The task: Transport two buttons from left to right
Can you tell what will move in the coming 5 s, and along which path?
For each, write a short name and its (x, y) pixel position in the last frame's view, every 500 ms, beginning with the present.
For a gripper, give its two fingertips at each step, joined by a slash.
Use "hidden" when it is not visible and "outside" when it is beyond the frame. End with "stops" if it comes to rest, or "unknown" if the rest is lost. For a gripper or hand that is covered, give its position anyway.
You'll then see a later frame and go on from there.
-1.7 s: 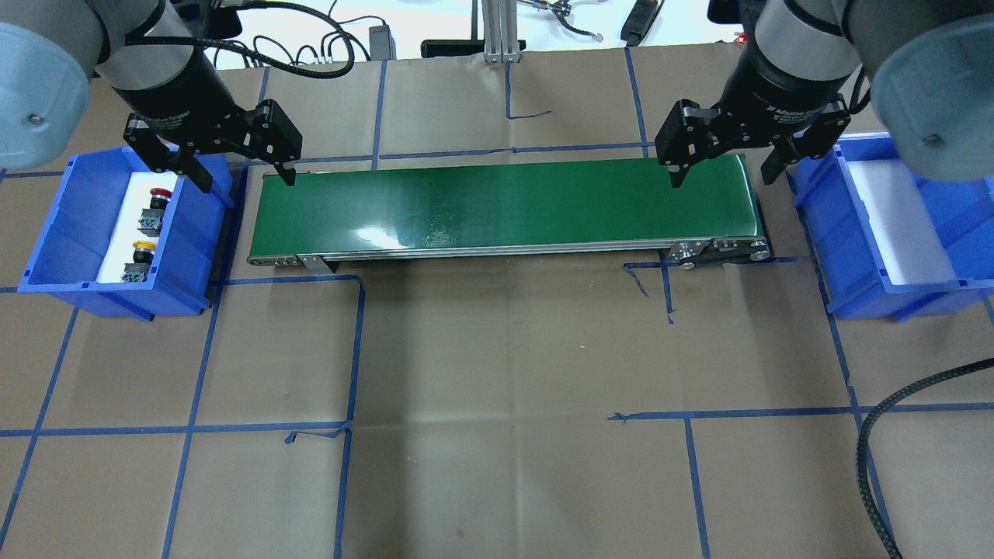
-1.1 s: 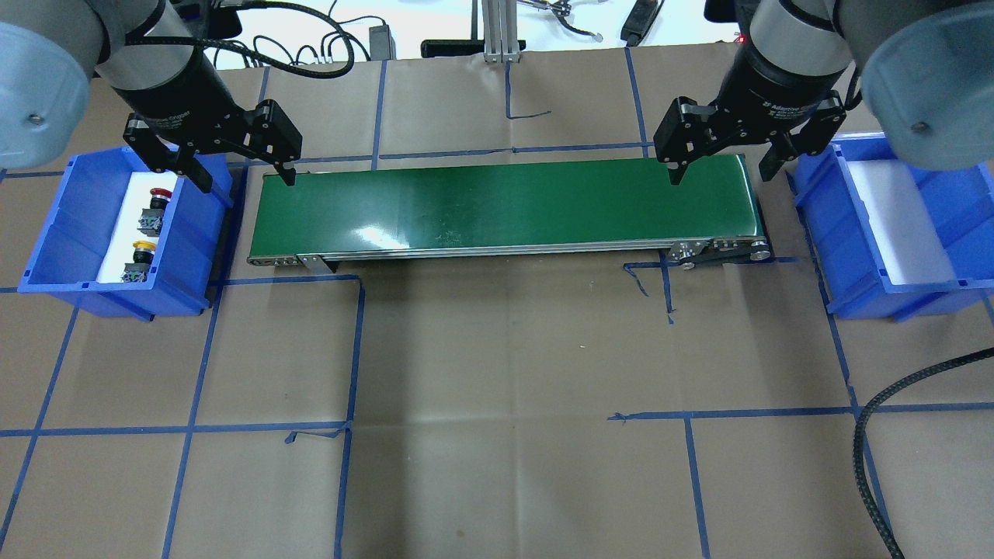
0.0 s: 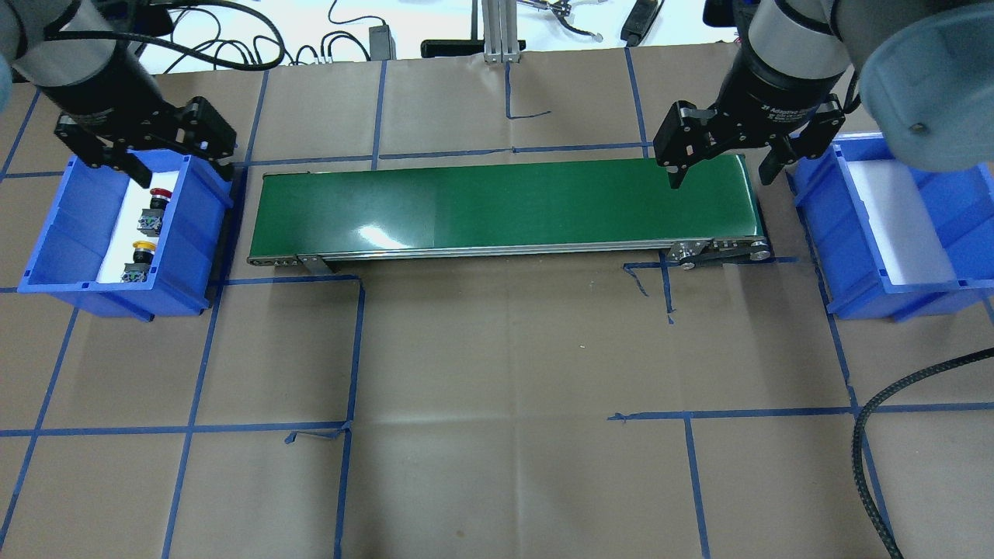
yellow-capped push button: (138, 261) (138, 261) (138, 261) (138, 261) (138, 261) (138, 261) (138, 261) (138, 261) (121, 259) (65, 216) (67, 189)
robot's left gripper: (161, 183)/(235, 176) (47, 204)/(115, 200) (7, 226)/(68, 224) (48, 236)/(104, 235) (90, 241)/(142, 242) (117, 251)/(166, 253) (126, 264)/(175, 267) (131, 264)/(166, 265) (118, 253)/(141, 253) (67, 215)/(92, 215) (72, 172)/(98, 173)

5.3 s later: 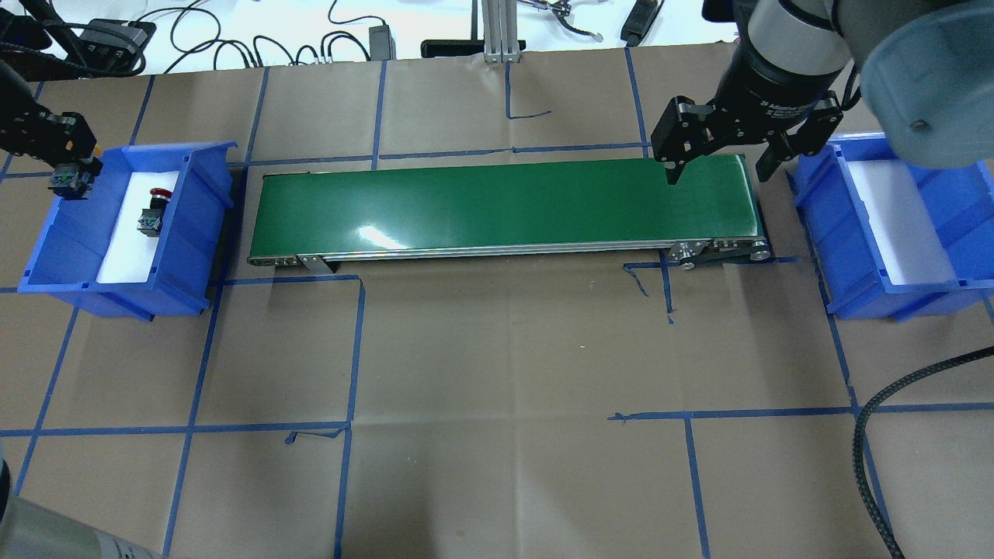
yellow-capped push button: (73, 175) (217, 172) (294, 191) (308, 205) (323, 206) (338, 206) (352, 205) (365, 204) (377, 203) (388, 202) (403, 201)
robot's left gripper: (133, 154)/(159, 155) (241, 158)/(266, 157) (286, 186)/(310, 184) (298, 203)/(323, 201) (270, 183)/(325, 179) (227, 156)/(290, 150) (167, 122)/(233, 116) (84, 142)/(145, 141) (52, 163)/(109, 163) (85, 173)/(138, 174) (121, 195)/(170, 197)

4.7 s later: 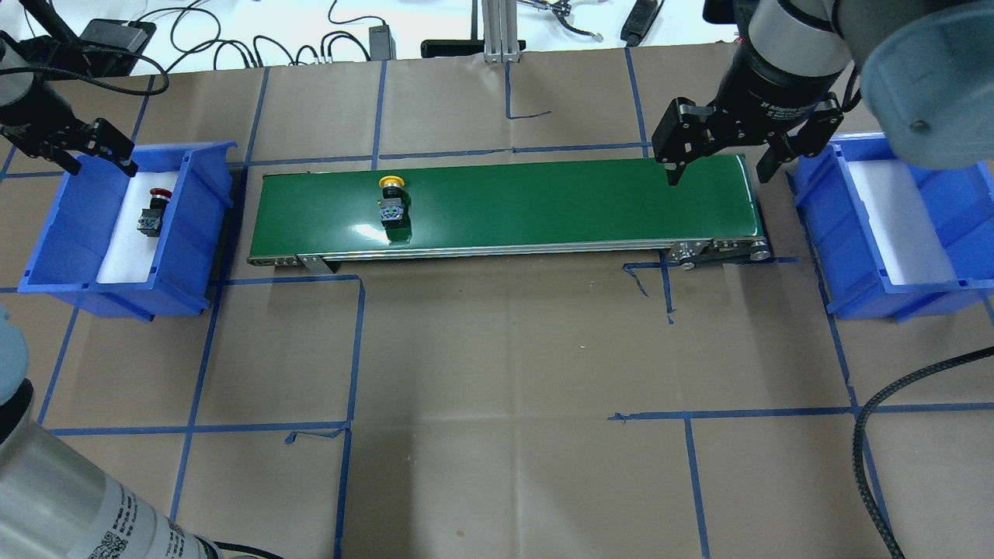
yellow-capped push button: (393, 202) (411, 201) (428, 200) (441, 199) (455, 199) (468, 199) (481, 198) (494, 197) (505, 197) (520, 196) (535, 196)
red-capped push button: (154, 211) (154, 211) (147, 207) (124, 194) (110, 181) (105, 168) (141, 161) (208, 157) (253, 171) (276, 191) (298, 204)
robot's left gripper: (101, 181)/(152, 183) (130, 203)/(178, 204) (144, 206)/(174, 207) (133, 193)/(151, 193) (85, 166)/(104, 166) (85, 158)/(105, 158) (137, 153)/(157, 153) (218, 150)/(239, 148) (260, 170)/(280, 168) (278, 190)/(297, 188) (275, 196)/(307, 193)

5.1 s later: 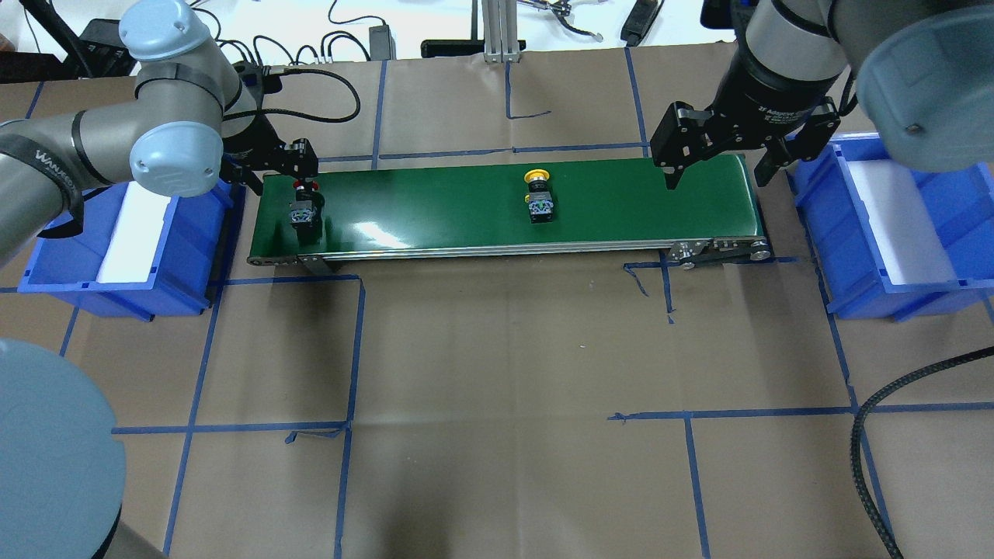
yellow-capped push button: (539, 196) (553, 194) (562, 194) (578, 194) (591, 193) (601, 193) (615, 193) (627, 193) (643, 192) (662, 187) (709, 158)
red-capped push button: (304, 206) (317, 206) (327, 206) (342, 205) (354, 204) (363, 203) (377, 203) (388, 202) (404, 202) (417, 202) (430, 201)
robot's left gripper: (268, 191)/(308, 187) (230, 176)/(291, 170) (211, 179)/(281, 174) (209, 194)/(283, 189) (209, 192)/(283, 185) (218, 191)/(292, 184) stops
robot's right gripper: (672, 181)/(754, 180) (672, 179)/(755, 177) (672, 180)/(754, 178) (660, 169)/(737, 168) (643, 152)/(712, 151) (635, 151)/(700, 149) (625, 153)/(686, 152) (621, 187)/(678, 186) (617, 189)/(672, 189) (624, 193)/(666, 192) (661, 177)/(687, 178)

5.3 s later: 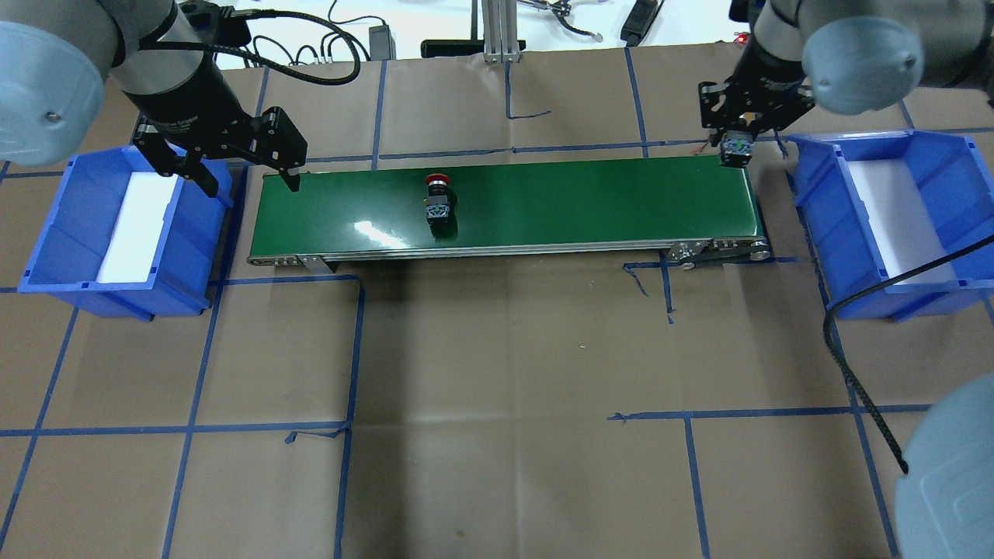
yellow-capped push button: (736, 141) (887, 125) (946, 174) (924, 226) (904, 256) (899, 259) stops
red-capped push button: (438, 200) (452, 199) (466, 199) (480, 199) (494, 197) (508, 196) (522, 196) (536, 195) (550, 194) (564, 194) (580, 193)
robot's right gripper: (712, 142)/(740, 143) (855, 119)/(885, 118) (915, 170)/(941, 168) (896, 228)/(920, 224) (878, 256)/(901, 252) (875, 261)/(900, 258) (869, 253)/(922, 245) (901, 208)/(962, 203) (911, 142)/(981, 144) (787, 97)/(859, 100) (668, 107)/(739, 109)

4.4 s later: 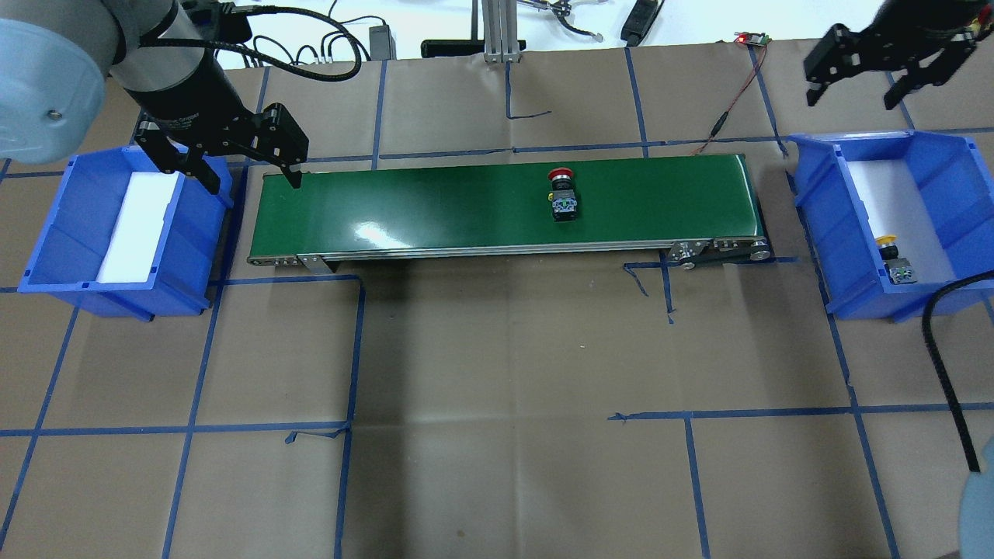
red-capped push button: (562, 194) (578, 193) (593, 193) (608, 192) (624, 191) (639, 191) (658, 191) (738, 156) (846, 116) (921, 128) (920, 173)
robot's right gripper: (810, 99)/(883, 103) (679, 104)/(751, 106) (640, 124)/(710, 124) (625, 141)/(690, 141) (616, 159)/(674, 159) (614, 179)/(669, 179) (632, 197)/(679, 198) (692, 174)/(719, 176) (827, 120)/(858, 121) (900, 142)/(928, 140) (901, 187)/(927, 186)

